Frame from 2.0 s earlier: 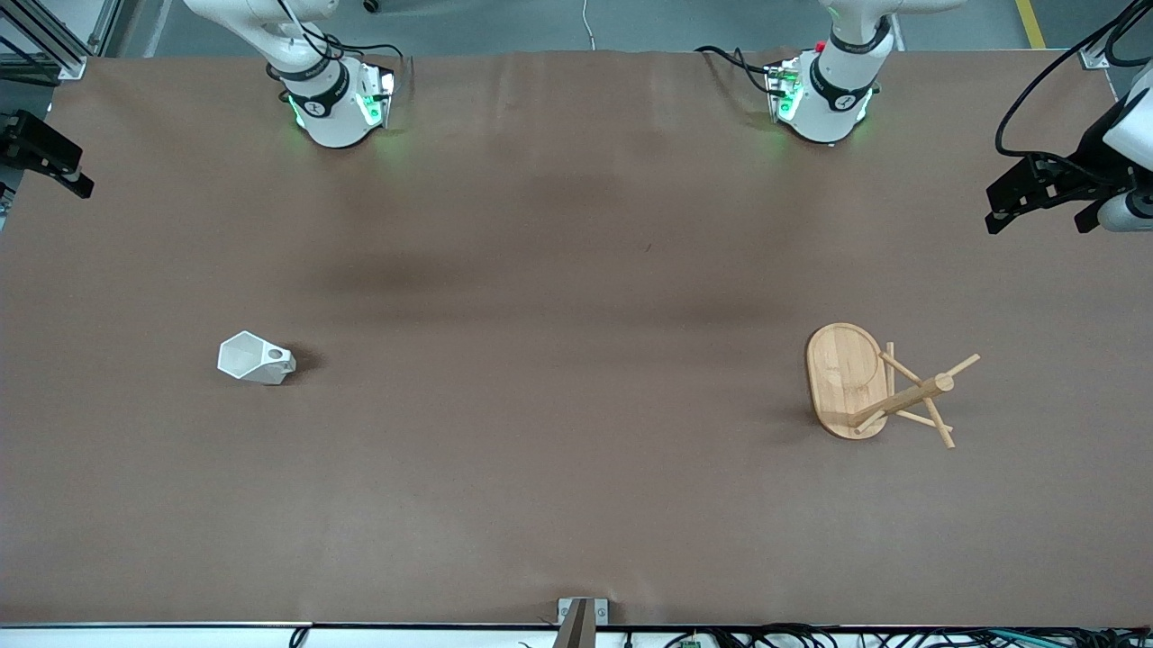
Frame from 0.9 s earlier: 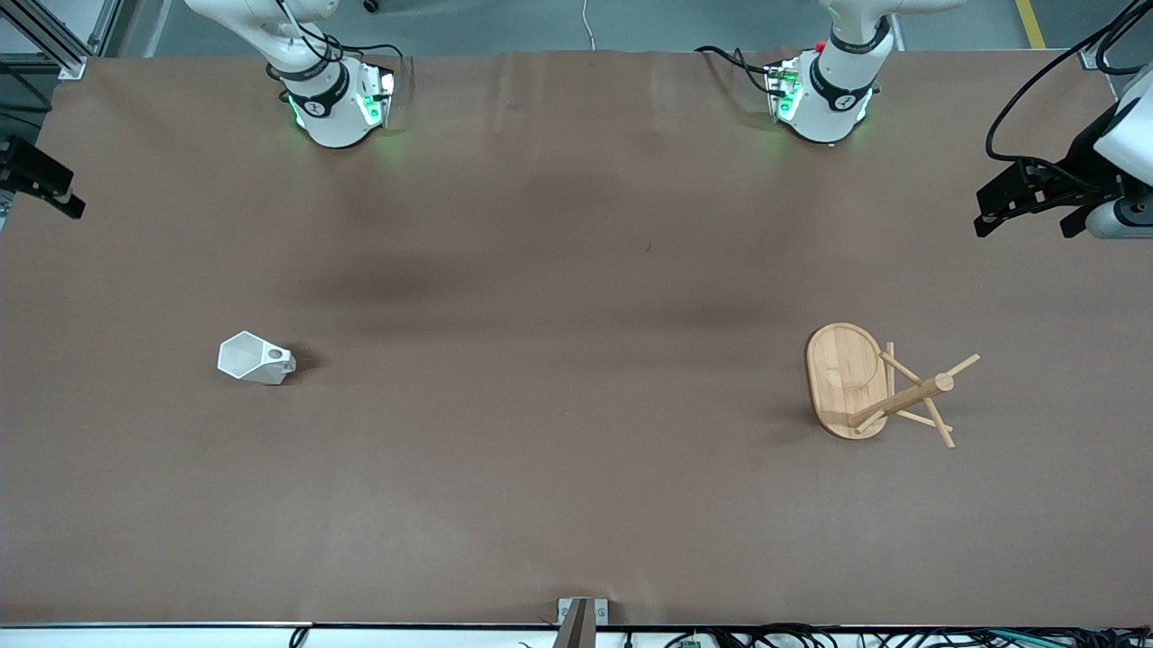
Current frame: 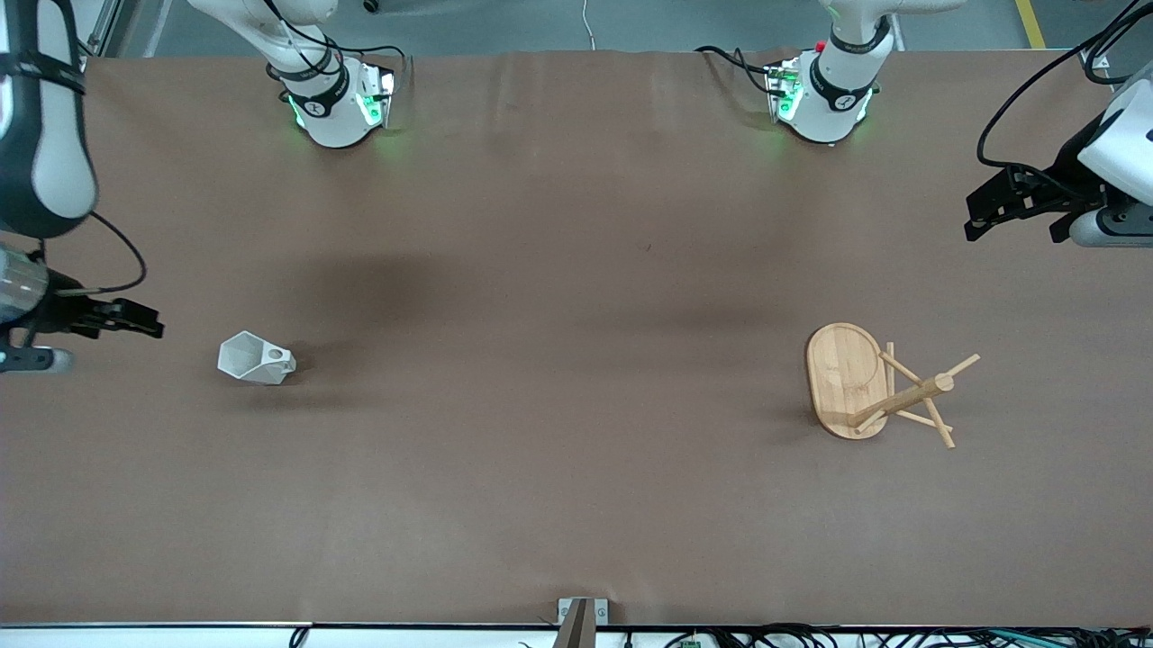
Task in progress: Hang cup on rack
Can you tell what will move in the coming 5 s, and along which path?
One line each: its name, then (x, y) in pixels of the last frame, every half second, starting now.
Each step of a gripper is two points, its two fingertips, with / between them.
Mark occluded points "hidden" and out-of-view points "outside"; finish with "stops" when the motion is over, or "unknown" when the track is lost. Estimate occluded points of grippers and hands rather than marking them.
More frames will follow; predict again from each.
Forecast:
white faceted cup: (256, 358) (256, 358) (256, 358) (256, 358) (256, 358) (257, 351) (257, 344) (288, 310) (391, 285) (470, 228) (487, 178)
robot's left gripper: (972, 235)/(1050, 236) (973, 236)/(1051, 237) (969, 234)/(1047, 235) (968, 236)/(1045, 237) (968, 236)/(1046, 237) (968, 236)/(1045, 237) (952, 234)/(1030, 237) (914, 230)/(991, 238) (768, 178)/(840, 207) (608, 132)/(657, 183) (558, 109)/(593, 165)
robot's right gripper: (99, 331)/(158, 331) (155, 336)/(208, 334) (183, 346)/(231, 341) (198, 361)/(243, 356) (219, 360)/(237, 358) (228, 359)/(230, 358) (225, 351)/(227, 351) (256, 313)/(258, 313) (364, 295)/(366, 294) (455, 241)/(456, 240) (473, 193)/(473, 192)

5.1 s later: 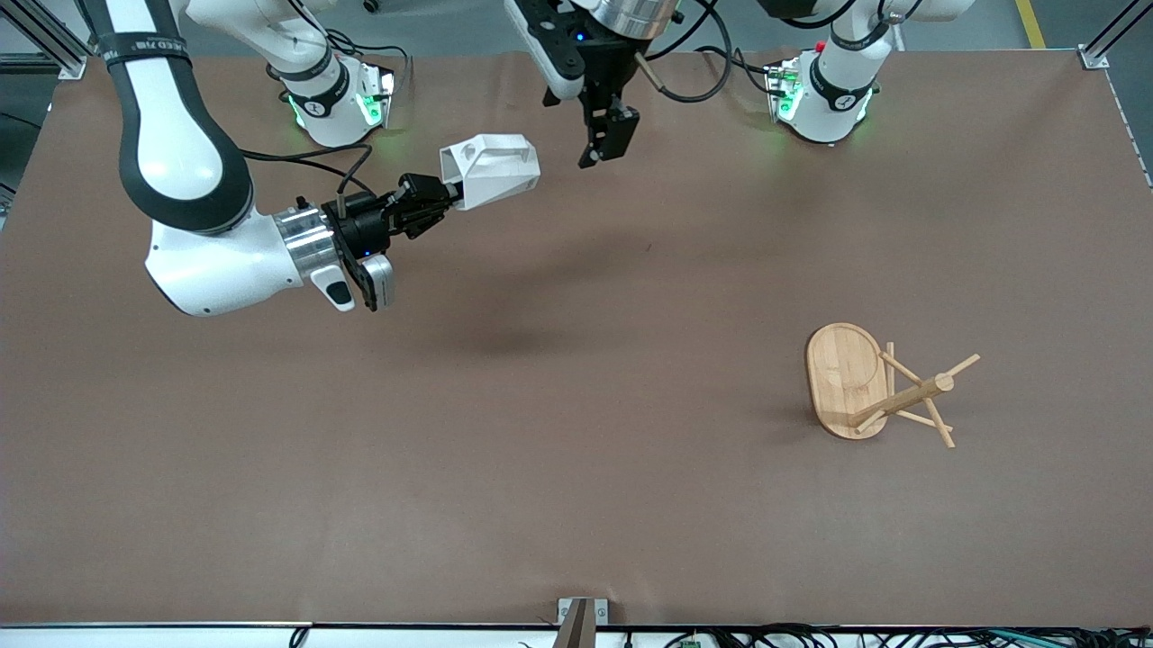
white faceted cup: (488, 169) (504, 154) (504, 141) (507, 145) (522, 171) (581, 243) (700, 326) (770, 342) (808, 337) (823, 344) (837, 352)
robot's left gripper: (551, 107)/(584, 164) (517, 94)/(550, 150) (512, 109)/(544, 162) (517, 121)/(540, 162) (530, 142)/(556, 182) (596, 225)/(636, 258) (673, 288)/(722, 304) (757, 310)/(804, 317) (795, 305)/(839, 313) (815, 310)/(859, 319) (823, 321)/(865, 332)
robot's right gripper: (474, 187)/(474, 186) (492, 172)/(492, 171) (496, 157)/(496, 156) (496, 160)/(496, 159) (499, 173)/(498, 157) (444, 246)/(451, 216) (309, 312)/(338, 288) (184, 314)/(230, 295) (130, 258)/(193, 241) (103, 221)/(171, 205) (101, 222)/(171, 206)

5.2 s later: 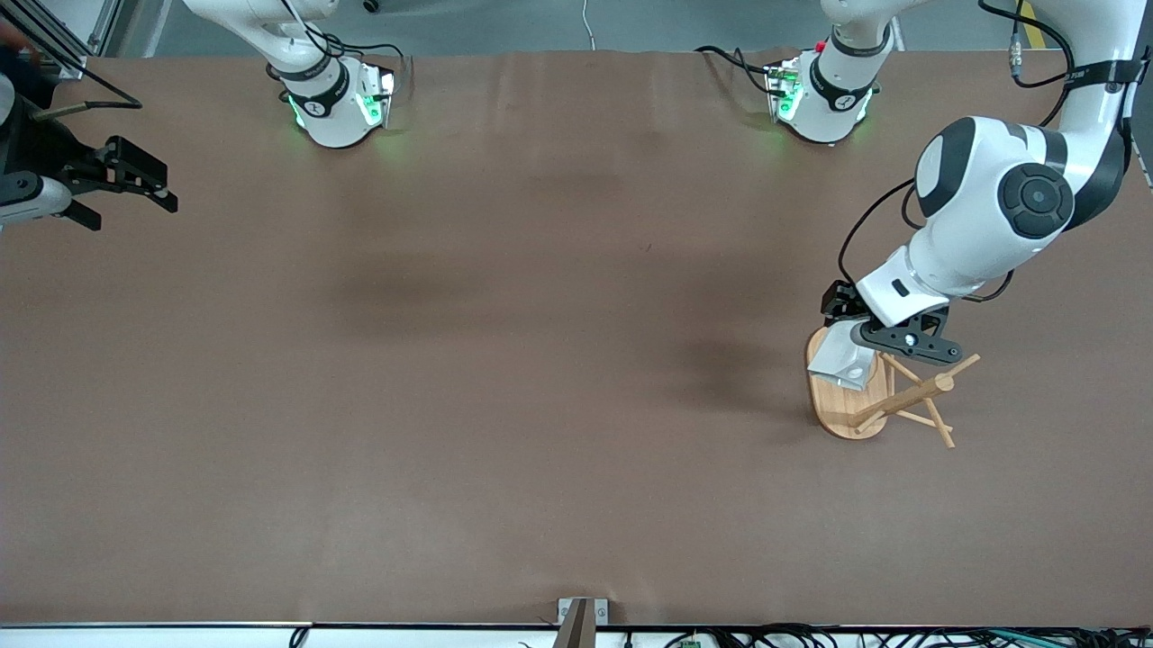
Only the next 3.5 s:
white faceted cup: (843, 355) (862, 359) (881, 363) (883, 375) (883, 387) stops
robot's left gripper: (830, 322)/(872, 333) (847, 325)/(889, 336) (869, 329)/(910, 341) (866, 338)/(916, 354) (886, 343)/(944, 360) (924, 326)/(991, 337) (925, 295)/(997, 304) (978, 256)/(1061, 260)
robot's right gripper: (103, 223)/(173, 206) (81, 221)/(156, 207) (77, 232)/(152, 220) (74, 235)/(150, 224) (76, 233)/(151, 226) stops

